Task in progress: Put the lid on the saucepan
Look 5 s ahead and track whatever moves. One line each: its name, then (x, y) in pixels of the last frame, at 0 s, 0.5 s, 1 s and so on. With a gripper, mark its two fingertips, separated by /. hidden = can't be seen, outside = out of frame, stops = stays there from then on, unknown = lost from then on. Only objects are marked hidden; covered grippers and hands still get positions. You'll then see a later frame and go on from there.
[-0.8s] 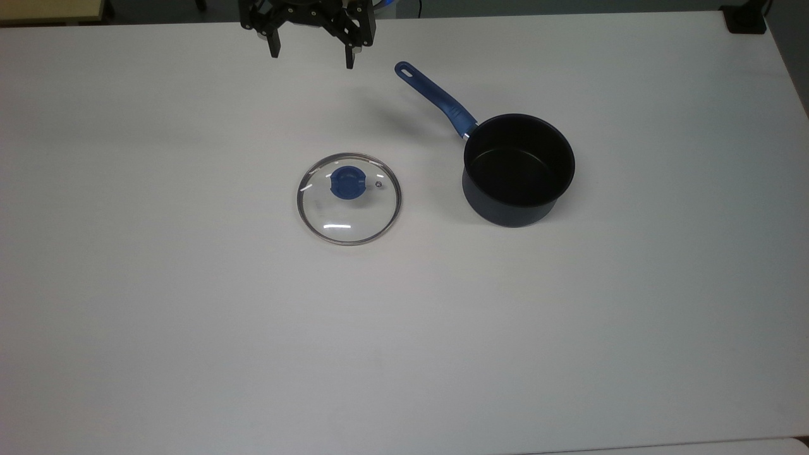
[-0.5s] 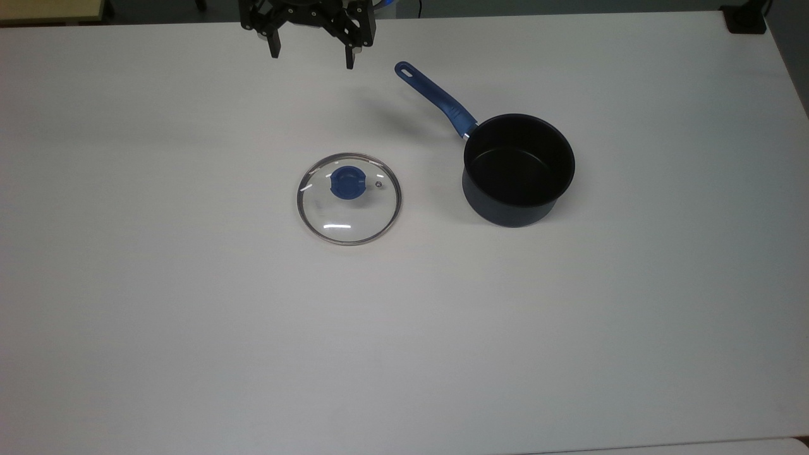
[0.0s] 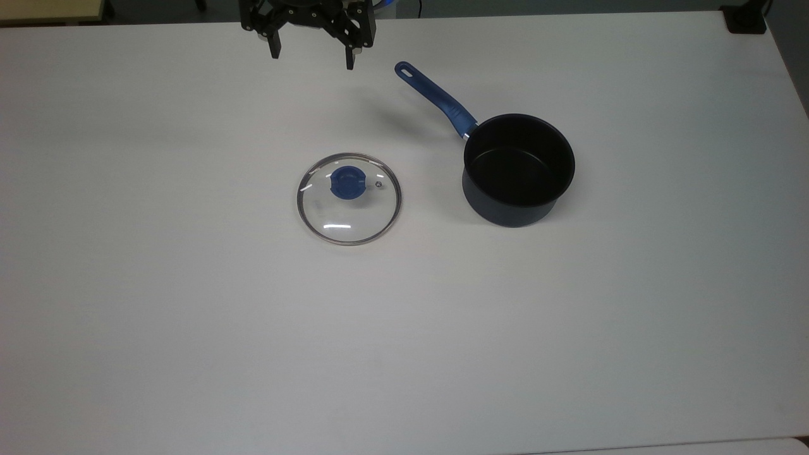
glass lid with blue knob: (349, 197) (349, 197) (349, 197) (349, 197) (349, 197) (348, 198) (372, 187) (416, 170) (492, 152) (508, 154) (516, 155)
gripper: (280, 53)/(347, 63) (281, 58)/(348, 66) (289, 110)/(352, 112) (311, 157)/(367, 155) (323, 181)/(375, 178) (332, 184)/(366, 182) (328, 181)/(364, 180) (405, 150)/(445, 148) (478, 134)/(516, 132) (497, 138)/(534, 136) (505, 135)/(542, 133)

